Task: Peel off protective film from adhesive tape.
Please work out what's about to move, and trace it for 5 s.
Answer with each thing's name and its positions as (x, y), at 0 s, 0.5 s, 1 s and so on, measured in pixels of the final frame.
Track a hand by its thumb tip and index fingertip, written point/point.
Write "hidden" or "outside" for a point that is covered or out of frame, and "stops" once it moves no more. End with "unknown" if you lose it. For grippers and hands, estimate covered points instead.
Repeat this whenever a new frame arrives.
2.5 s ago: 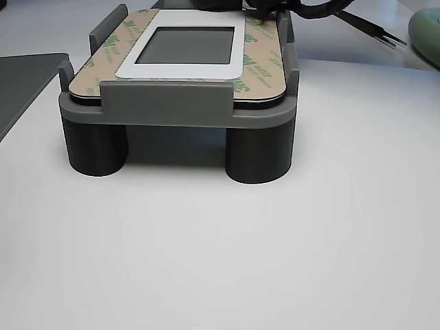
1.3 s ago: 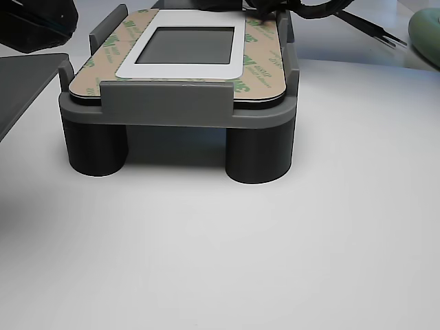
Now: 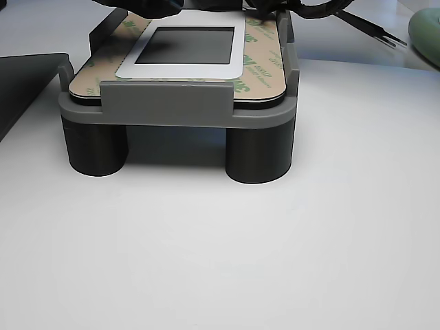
black-gloved hand: (164, 16)/(181, 7) (159, 15)/(179, 8) (157, 14)/(178, 8) (164, 15)/(181, 10) (172, 16)/(185, 11) (174, 16)/(186, 11) (173, 16)/(186, 10) (173, 17)/(186, 12) stops

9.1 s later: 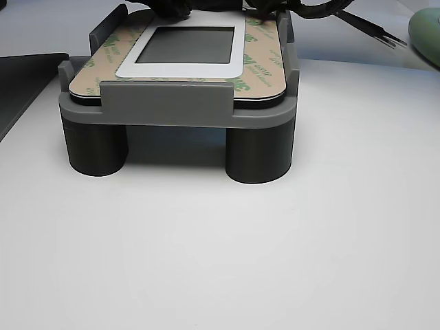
black-gloved hand: (176, 18)/(189, 12) (175, 17)/(188, 12) (173, 16)/(186, 11) (172, 16)/(186, 11) (172, 17)/(185, 12) (171, 18)/(184, 12) (169, 17)/(182, 11) (167, 16)/(179, 10) (166, 13)/(179, 8) (165, 10)/(180, 6) (167, 10)/(182, 5)

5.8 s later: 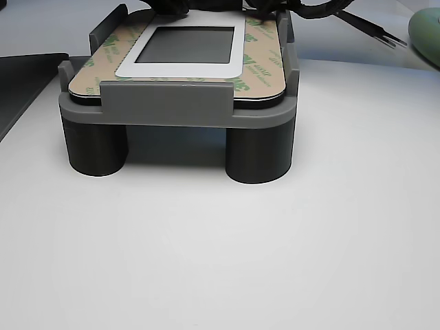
black-gloved hand: (174, 16)/(187, 11) (173, 16)/(185, 11) (171, 16)/(184, 11) (169, 15)/(182, 10) (166, 14)/(179, 9) (164, 12)/(178, 8) (162, 9)/(177, 5) (162, 10)/(177, 6) stops

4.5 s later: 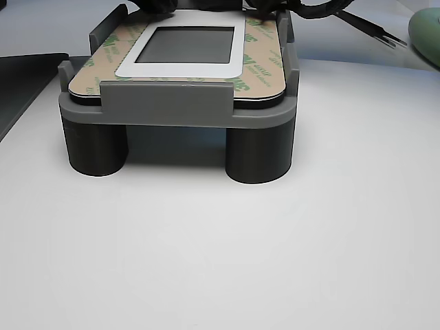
black-gloved hand: (159, 14)/(174, 9) (159, 11)/(174, 6) (157, 9)/(172, 5) (153, 8)/(169, 4) (152, 10)/(167, 6) (154, 13)/(169, 9) (157, 15)/(170, 10) (159, 16)/(172, 12) (155, 14)/(168, 10) (148, 8)/(161, 6) (140, 2)/(154, 2)

